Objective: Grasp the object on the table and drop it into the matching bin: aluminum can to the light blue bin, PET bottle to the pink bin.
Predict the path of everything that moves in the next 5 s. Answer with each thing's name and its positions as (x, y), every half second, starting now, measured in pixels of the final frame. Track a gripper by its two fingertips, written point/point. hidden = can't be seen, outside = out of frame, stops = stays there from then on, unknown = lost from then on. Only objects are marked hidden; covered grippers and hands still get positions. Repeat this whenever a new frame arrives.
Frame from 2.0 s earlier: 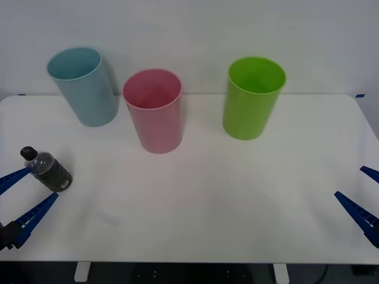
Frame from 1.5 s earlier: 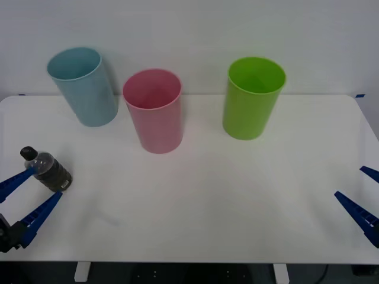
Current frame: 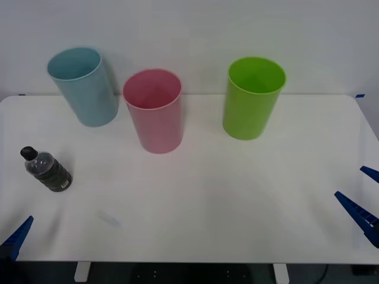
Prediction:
PET bottle with black cap and dark label: (49, 170) (49, 170) (49, 170) (49, 170) (49, 170) (49, 170) (49, 170) (48, 170) (45, 168) (41, 164) (32, 144)
robot's left gripper: (28, 218)/outside (33, 214)/outside (43, 206)/(9, 206) (53, 194)/(21, 194) (60, 184)/(28, 185) (63, 175)/(31, 177) (68, 168)/(37, 170) (66, 167)/(40, 169) (57, 168)/(50, 168) (52, 160)/(45, 160) (44, 139)/(36, 139)

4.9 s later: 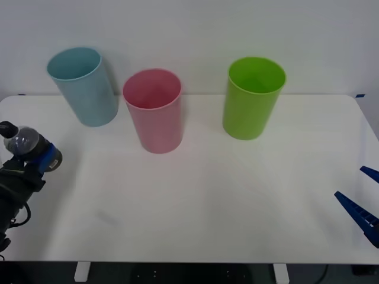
PET bottle with black cap and dark label: (32, 148) (29, 119) (41, 84) (65, 64) (96, 56) (126, 47) (140, 66) (149, 92) (152, 106) (153, 113) (153, 114)
robot's left gripper: (45, 143)/(38, 142) (41, 113)/(34, 112) (57, 79)/(51, 78) (87, 63)/(81, 62) (116, 56)/(110, 54) (143, 51)/(137, 49) (154, 52)/(149, 50) (160, 54)/(140, 45) (160, 55)/(135, 45) (143, 59)/(119, 50) (111, 75)/(88, 64)

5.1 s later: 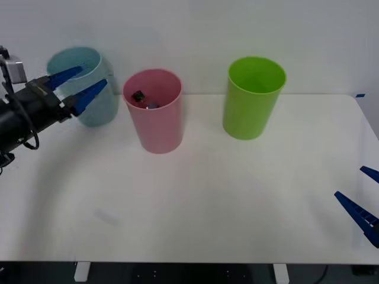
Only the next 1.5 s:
robot's left gripper: (100, 82)/(77, 70) (60, 111)/(35, 97) (31, 143)/(2, 125) (11, 178)/outside

